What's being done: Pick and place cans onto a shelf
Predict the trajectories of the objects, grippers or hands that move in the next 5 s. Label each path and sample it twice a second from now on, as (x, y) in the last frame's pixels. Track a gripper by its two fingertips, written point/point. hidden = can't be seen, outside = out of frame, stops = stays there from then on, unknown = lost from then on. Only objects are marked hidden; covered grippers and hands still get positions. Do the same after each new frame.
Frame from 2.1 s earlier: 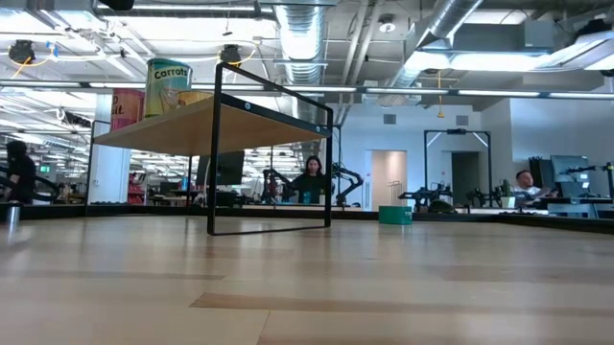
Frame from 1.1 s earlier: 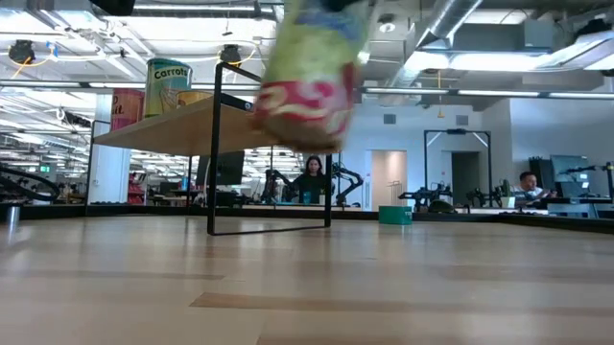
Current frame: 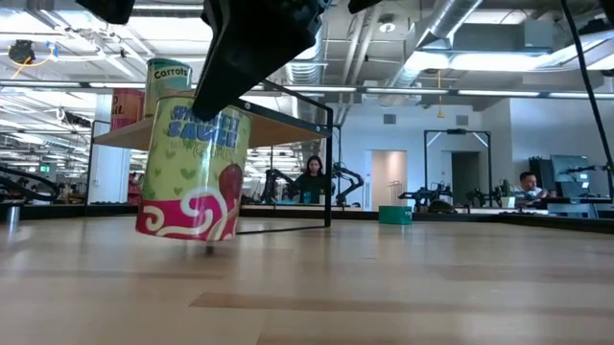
spaghetti sauce can: (194, 168) (194, 187) (194, 187) (194, 187) (194, 187) (194, 187) (195, 187) (205, 160) (244, 28) (235, 36) (197, 81)
robot's left gripper: outside outside outside outside outside (159, 15)/(153, 13) (188, 109)/(148, 111) (177, 140)/(174, 140) outside (241, 4)/(241, 4) (210, 68)/(210, 68)
robot's right gripper: (208, 108)/(206, 109) (198, 115)/(194, 115) (189, 19)/(179, 27) outside (340, 6)/(339, 7) (391, 15)/(391, 16) stops

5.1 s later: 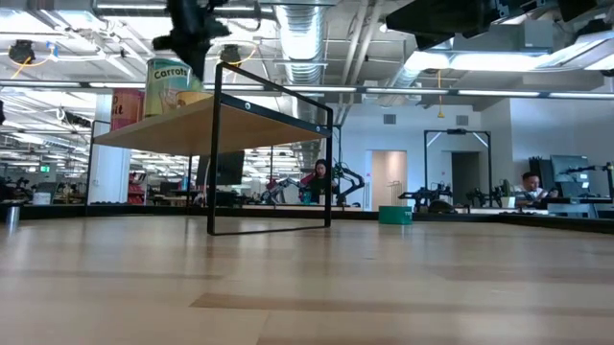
robot's left gripper: (202, 79)/(202, 79) (188, 103)/(188, 103) (192, 98)/(192, 98) (193, 96)/(193, 96) (192, 76)/(192, 76) (187, 83)/(187, 83) (182, 88)/(182, 88) (183, 95)/(183, 95) (192, 106)/(192, 106) (189, 100)/(189, 100) (189, 107)/(191, 107)

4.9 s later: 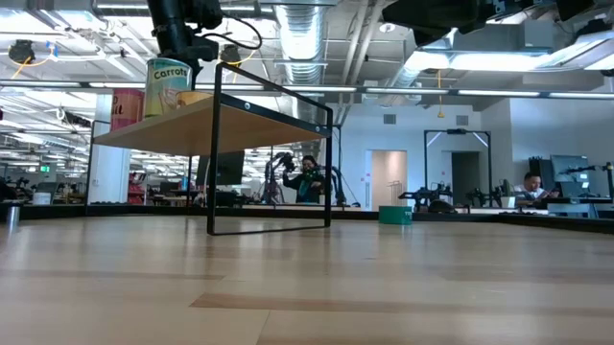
robot's left gripper: (189, 107)/(190, 107) (187, 103)/(190, 103) (180, 85)/(182, 84) (182, 20)/(182, 18) (133, 10)/(133, 10) outside outside outside outside outside outside

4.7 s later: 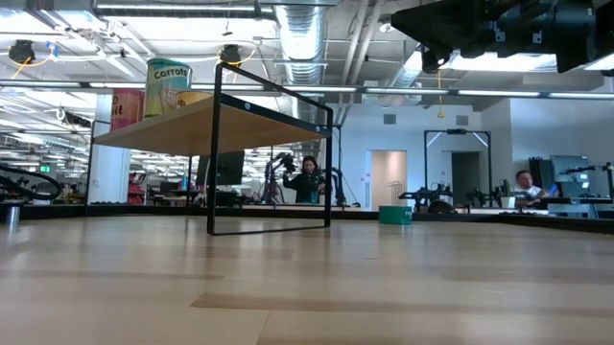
green oranges can: hidden hidden hidden (3, 196) (1, 197) (1, 196) (2, 194) (31, 165) (103, 95) (155, 63) (178, 86)
robot's left gripper: outside outside outside outside outside outside (13, 209)/outside (23, 197)/outside (196, 54)/outside (240, 84)/(222, 38) (260, 114)/(246, 84)
robot's right gripper: (394, 19)/(393, 20) (394, 19)/(393, 20) (394, 19)/(393, 20) (394, 20)/(393, 21) (395, 34)/(394, 35) (395, 33)/(394, 34) (395, 34)/(394, 35) (395, 34)/(394, 35) (395, 34)/(394, 35) (395, 34)/(394, 35) (414, 27)/(412, 29)

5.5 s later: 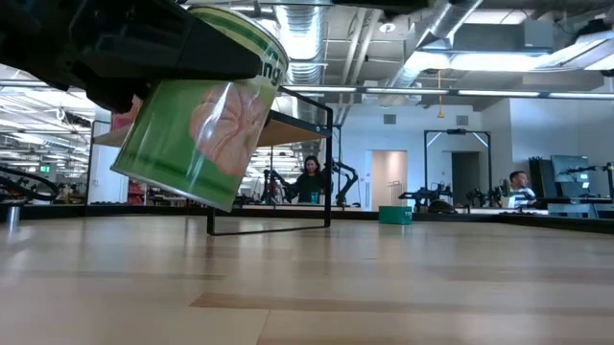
green oranges can: (201, 109) (197, 106) (180, 93) (179, 84) (168, 64) (156, 56) (154, 68) (212, 105) (309, 160) (311, 138) (342, 146)
robot's left gripper: (270, 115)/(257, 78) (270, 114)/(255, 72) (270, 116)/(252, 64) (274, 99)/(251, 35) (237, 61)/outside (234, 82)/(190, 8) (225, 92)/outside (212, 107)/(114, 29) (201, 114)/(118, 52) (200, 118)/(121, 58) (202, 117)/(128, 60)
robot's right gripper: outside (286, 48)/(277, 49) (274, 52)/(273, 52) (274, 50)/(274, 50) (273, 16)/(273, 16) (273, 20)/(273, 20) (279, 21)/(279, 21) (332, 58)/(332, 58) (362, 101)/(361, 101) (360, 96)/(359, 96) (388, 87)/(387, 87)

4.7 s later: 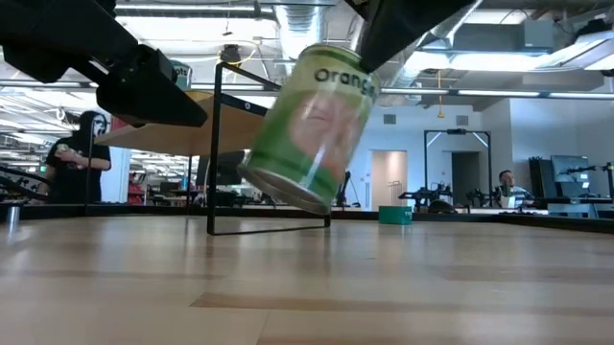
green oranges can: (312, 128) (344, 148) (351, 154) (365, 161) (384, 168) (403, 176) (407, 177) stops
robot's left gripper: (201, 117)/(123, 58) (203, 118)/(131, 61) (204, 118)/(133, 62) (206, 118)/(140, 65) (206, 118)/(140, 65) (211, 102)/(172, 59) outside outside (396, 27)/(379, 14) (409, 106)/(402, 114) outside
robot's right gripper: (366, 67)/(365, 67) (394, 93)/(394, 94) (396, 94)/(395, 94) (393, 88)/(384, 90) (402, 67)/(390, 72) (406, 26)/(404, 27) outside (418, 35)/(417, 35) (427, 23)/(427, 24) stops

